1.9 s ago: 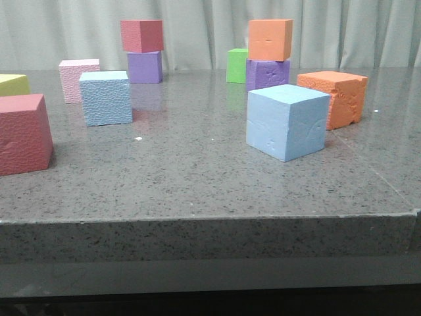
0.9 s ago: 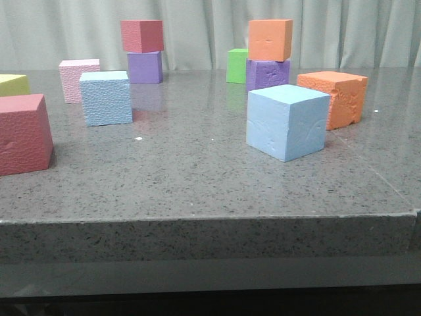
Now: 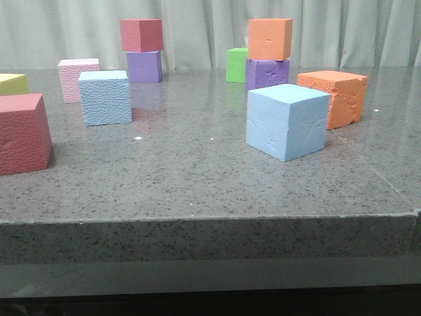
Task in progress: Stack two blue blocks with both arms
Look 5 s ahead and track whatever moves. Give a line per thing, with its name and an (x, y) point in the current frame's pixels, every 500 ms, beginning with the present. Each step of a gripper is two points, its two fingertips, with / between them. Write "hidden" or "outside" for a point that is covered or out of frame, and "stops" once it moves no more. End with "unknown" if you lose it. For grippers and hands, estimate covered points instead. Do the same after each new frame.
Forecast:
smooth light blue block: (288, 122) (288, 122) (288, 122) (288, 122) (288, 122) (288, 122) (288, 122) (273, 105) (191, 120) (174, 138) (177, 139)
robot's right gripper: outside outside outside outside outside outside/(331, 9) (247, 68)/(291, 73) (249, 79)/(282, 83) (142, 58)/(183, 63) (132, 100)/(173, 99) (120, 67)/(177, 71)

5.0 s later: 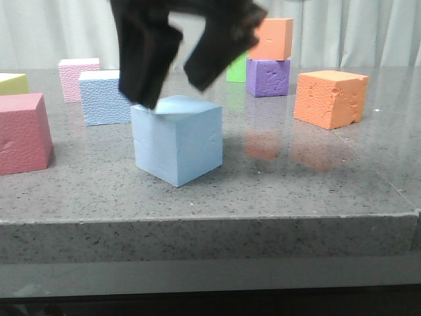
textured light blue block: (106, 98) (106, 98) (106, 98) (106, 98) (106, 98) (106, 98) (106, 98) (106, 98) (107, 98) (112, 60) (129, 16)
robot's left gripper: outside outside outside outside outside outside (74, 1)/outside (93, 49)/(140, 43) (99, 55)/(136, 51) (105, 19)/(137, 15) outside
robot's right gripper: (119, 64)/(177, 68) outside outside outside outside stops

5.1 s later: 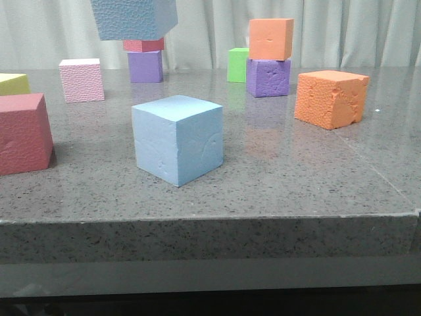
textured light blue block: (134, 7) (147, 31) (161, 55) (170, 71) stops
robot's left gripper: outside outside outside (159, 2)/outside outside outside outside outside outside stops

